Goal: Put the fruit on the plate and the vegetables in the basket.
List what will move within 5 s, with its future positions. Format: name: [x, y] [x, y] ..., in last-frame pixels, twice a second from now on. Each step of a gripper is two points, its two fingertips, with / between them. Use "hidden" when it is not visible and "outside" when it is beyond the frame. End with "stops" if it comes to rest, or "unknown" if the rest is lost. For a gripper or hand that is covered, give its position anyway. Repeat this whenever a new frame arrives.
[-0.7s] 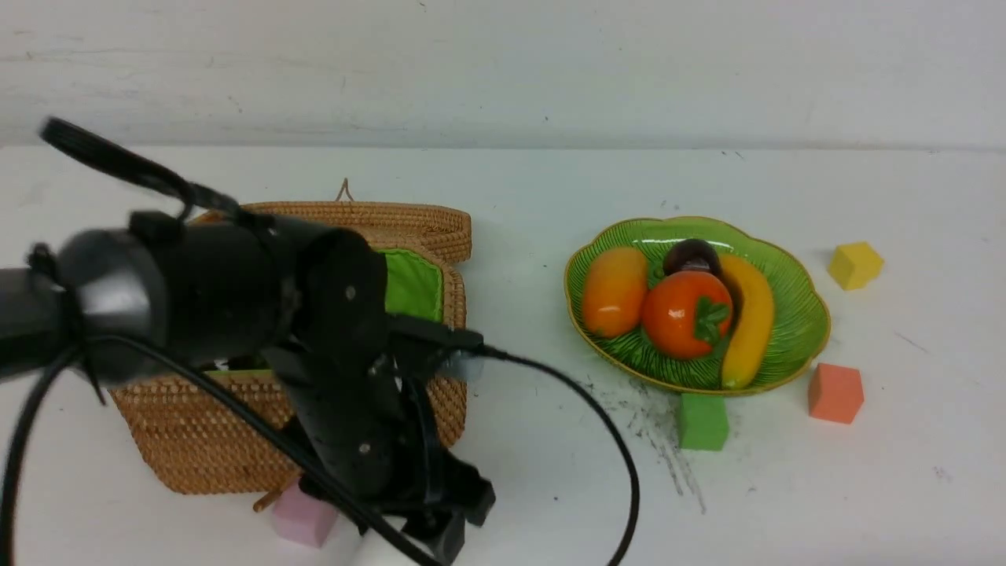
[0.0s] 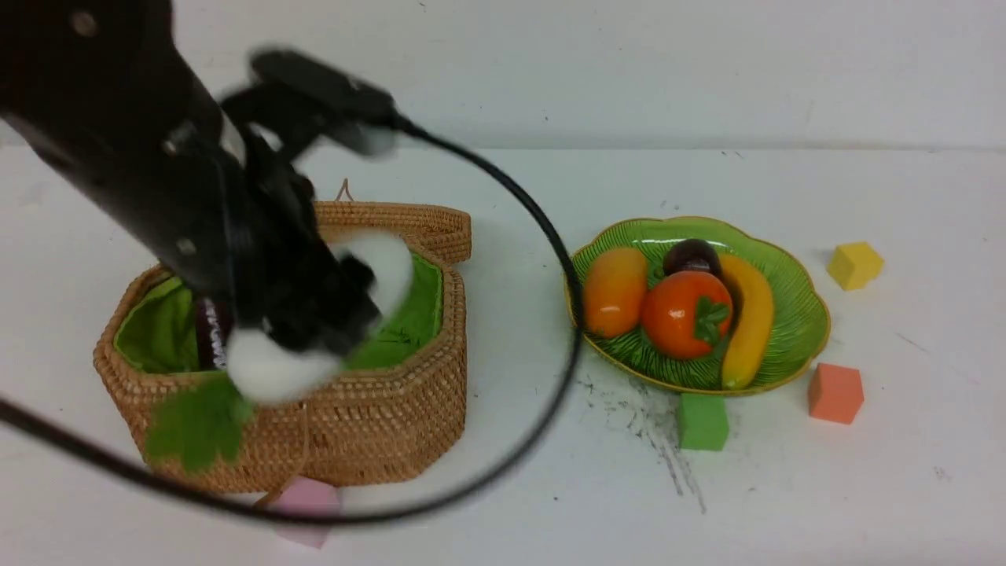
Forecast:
white radish with green leaves: [310, 327] [315, 334] [321, 341] stops
robot's left gripper: [277, 289]/[343, 336] [270, 232]/[308, 288] [277, 253]/[331, 320] [161, 248]/[178, 253] outside outside outside outside outside stops

